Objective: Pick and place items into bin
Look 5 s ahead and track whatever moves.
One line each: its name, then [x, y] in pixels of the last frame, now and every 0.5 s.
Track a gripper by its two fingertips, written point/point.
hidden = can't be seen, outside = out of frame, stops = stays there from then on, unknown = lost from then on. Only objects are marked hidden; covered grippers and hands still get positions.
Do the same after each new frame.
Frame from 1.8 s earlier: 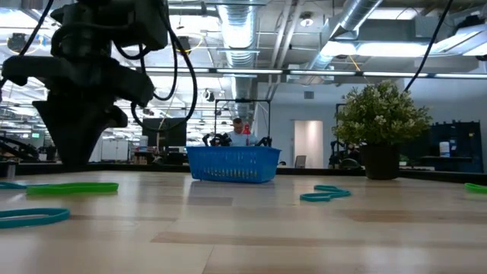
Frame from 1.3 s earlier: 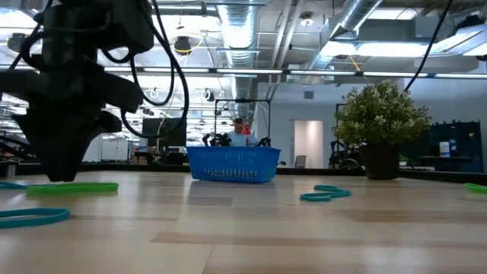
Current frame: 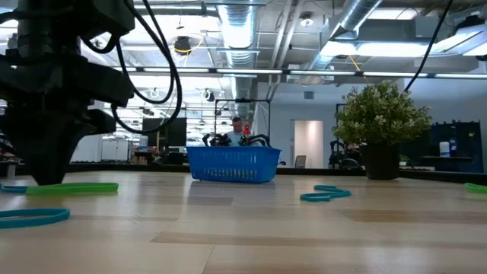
teal rubber band: [17, 188] [15, 188] [37, 182] [142, 147] [224, 108] [234, 116] [241, 125] [249, 134] [249, 140] hidden hidden
robot's left gripper: [51, 187]/[44, 187] [46, 187]/[39, 188] [63, 185]/[62, 186] [186, 93]/[186, 93] [236, 81]/[236, 81] [251, 90]/[251, 90] [257, 93]/[257, 93] [263, 119]/[263, 119] [252, 126]/[252, 126] [251, 125]/[252, 126] [261, 120]/[264, 119]
robot's right gripper: outside outside outside outside outside outside outside outside [421, 2]/[423, 9] [451, 48]/[450, 51] [400, 77]/[396, 81]

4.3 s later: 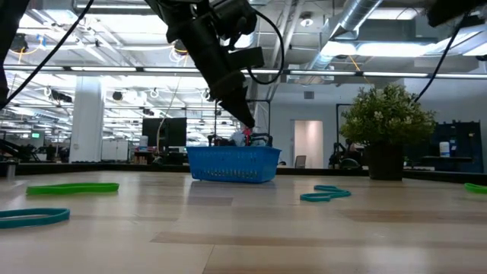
teal rubber band: [326, 193] [326, 193] [326, 193] [326, 193] [326, 193] [326, 193] [326, 193] [326, 193] [325, 191] [326, 185] [321, 166]
robot's left gripper: [252, 126]/[252, 126] [256, 123]/[258, 123] [266, 117]/[267, 115] [260, 121]/[260, 120] [261, 120]/[262, 120] [265, 117]/[266, 116] [264, 119]/[264, 117] [264, 118]/[264, 117] [264, 118]/[265, 117] [264, 118]/[265, 117] [266, 100]/[267, 98]
robot's right gripper: [432, 19]/[433, 25] [426, 65]/[424, 67] [375, 140]/[373, 136] [394, 127]/[395, 123] [390, 95]/[393, 97] [363, 132]/[363, 136] [353, 173]/[346, 172] [345, 187]/[338, 185] [348, 196]/[340, 193] [350, 201]/[349, 201] [324, 148]/[324, 148]

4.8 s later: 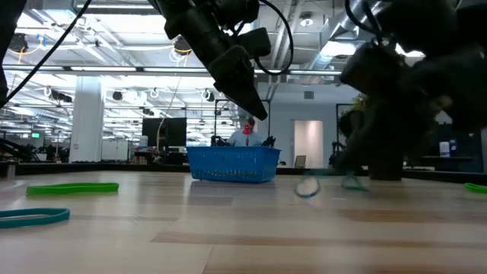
teal rubber band: [329, 183] [310, 140] [292, 97] [269, 88] [247, 108] [231, 129] hidden hidden hidden hidden hidden
robot's left gripper: [264, 117]/[265, 116] [267, 35]/[269, 30] outside outside outside outside outside [227, 1]/outside [206, 18]/[204, 10] [146, 13]/outside [152, 41]/[139, 26]
robot's right gripper: [336, 169]/[336, 169] [302, 101]/[302, 101] [283, 47]/[283, 47] [272, 59]/[272, 59] [234, 80]/[234, 80] [232, 114]/[232, 114] [234, 125]/[236, 126] [223, 105]/[231, 109] [293, 42]/[294, 48] [365, 24]/[363, 36] [373, 11]/[372, 23]

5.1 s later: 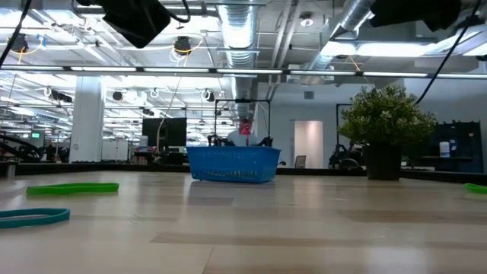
teal rubber band: [27, 218] [27, 218] [27, 218] [29, 218] [41, 205] [131, 197] [185, 193] stops
robot's left gripper: [152, 35]/[135, 18] [134, 98]/[101, 80] [109, 194]/[66, 189] [104, 215]/[71, 220] [98, 214]/[97, 214] [190, 104]/[190, 104] [254, 63]/[254, 63] [205, 102]/[205, 102] [181, 162]/[167, 160] [162, 203]/[128, 206] [167, 210]/[153, 213]
robot's right gripper: [373, 11]/[372, 23] [373, 13]/[372, 24] [373, 13]/[372, 24] [374, 15]/[373, 26] [374, 15]/[373, 26] [375, 15]/[374, 26] [375, 16]/[374, 26] [385, 52]/[384, 60] [382, 45]/[381, 54] [381, 45]/[380, 54] [380, 42]/[379, 52]

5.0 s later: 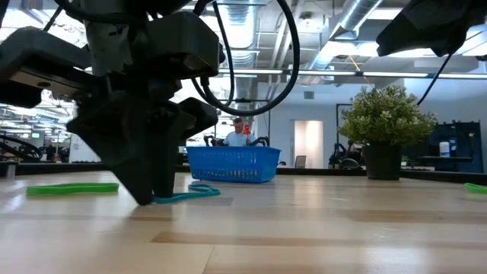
teal rubber band: [185, 193] [213, 167] [227, 152] [237, 140] hidden hidden hidden hidden hidden hidden hidden
robot's left gripper: [167, 210]/[153, 213] [202, 167]/[202, 167] [253, 40]/[253, 40] [237, 103]/[237, 103] [243, 126]/[243, 126] [240, 137]/[240, 139] [260, 122]/[264, 123] [262, 120]/[267, 120] stops
robot's right gripper: [380, 42]/[379, 52] [380, 41]/[379, 51] [380, 41]/[379, 52] [381, 43]/[380, 52] [381, 42]/[380, 52] [402, 49]/[398, 63] outside outside outside outside outside

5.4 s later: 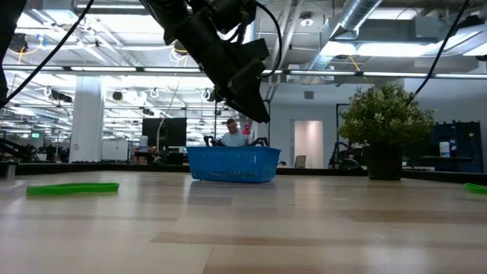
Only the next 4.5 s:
teal rubber band: hidden hidden [308, 53] [267, 107] [245, 134] [238, 142] hidden hidden hidden hidden
robot's left gripper: [262, 120]/[267, 120] [263, 94]/[268, 92] [235, 6]/outside [220, 24]/[223, 19] [217, 29]/[219, 24] [217, 29]/[219, 24] [209, 39]/[212, 34] [209, 39]/[212, 34] [209, 38]/[213, 33] [213, 28]/[216, 21]
robot's right gripper: outside [383, 35]/[383, 35] [307, 30]/[307, 30] [264, 85]/[264, 85] [236, 113]/[236, 113] [233, 126]/[240, 126] [292, 133]/[300, 131] [422, 48]/[425, 52] outside outside

